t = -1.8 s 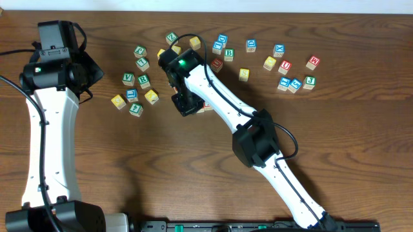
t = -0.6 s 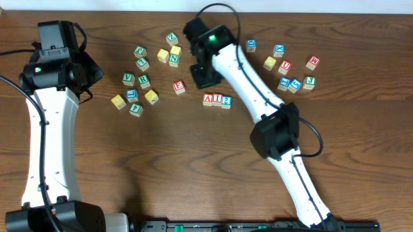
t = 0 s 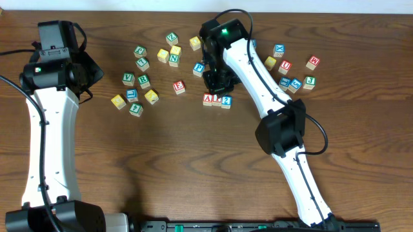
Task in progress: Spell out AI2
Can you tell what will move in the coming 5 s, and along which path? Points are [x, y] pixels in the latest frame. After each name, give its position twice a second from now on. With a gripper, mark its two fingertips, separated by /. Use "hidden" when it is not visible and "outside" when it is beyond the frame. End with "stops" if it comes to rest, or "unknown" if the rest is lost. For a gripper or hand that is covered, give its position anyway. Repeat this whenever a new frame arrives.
robot's right gripper: [219, 97]/[219, 97] [220, 104]/[220, 104] [224, 104]/[224, 104] [224, 110]/[224, 110] [228, 110]/[228, 110] [229, 109]/[229, 109] [237, 86]/[237, 86] [239, 92]/[239, 92] [236, 96]/[236, 96] [234, 98]/[234, 98] [233, 98]/[233, 98]

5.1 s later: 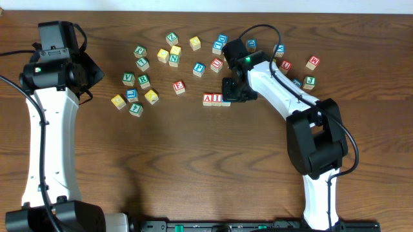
robot's right gripper: [233, 98]/[233, 98] [234, 97]/[234, 97] [211, 90]/[211, 90] [198, 100]/[198, 100] [202, 104]/[202, 104] [204, 103]/[204, 103] [202, 103]/[202, 103] [197, 94]/[197, 94] [198, 95]/[198, 95] stops

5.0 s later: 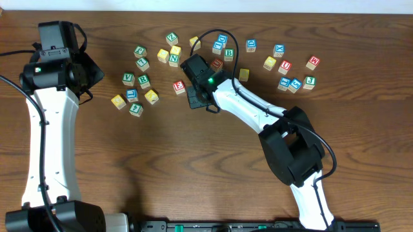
robot's right gripper: [201, 98]/[201, 98] [200, 96]/[200, 96] [216, 73]/[216, 73] [247, 69]/[247, 69] [243, 90]/[243, 90] [238, 92]/[238, 92] [237, 93]/[237, 93] stops

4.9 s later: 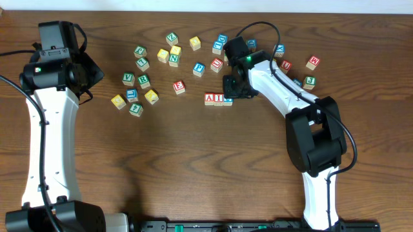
robot's left gripper: [77, 82]/[89, 74] [77, 82]/[89, 74] [77, 82]/[89, 74] [76, 82]/[90, 73] [94, 67]/[125, 58] stops
robot's right gripper: [234, 94]/[234, 94] [240, 87]/[240, 87] [257, 68]/[259, 68] [278, 66]/[280, 66] [279, 65]/[285, 66] [267, 62]/[301, 66] [287, 64]/[325, 68] [300, 72]/[342, 78] [334, 74]/[381, 84] [333, 91]/[373, 100] [317, 117]/[351, 122]

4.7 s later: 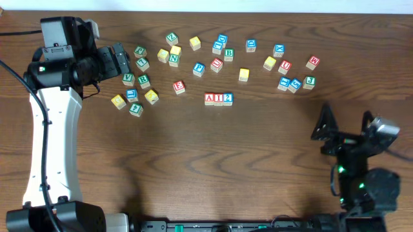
robot's left gripper: [95, 66]/[128, 58] [95, 67]/[128, 58] [95, 66]/[128, 58] [95, 66]/[128, 58] [95, 71]/[127, 63] [71, 74]/[113, 72] [98, 120]/[135, 123] [103, 130]/[139, 133] stops
robot's right gripper: [325, 104]/[363, 110] [313, 121]/[346, 126] [306, 128]/[337, 133] stops

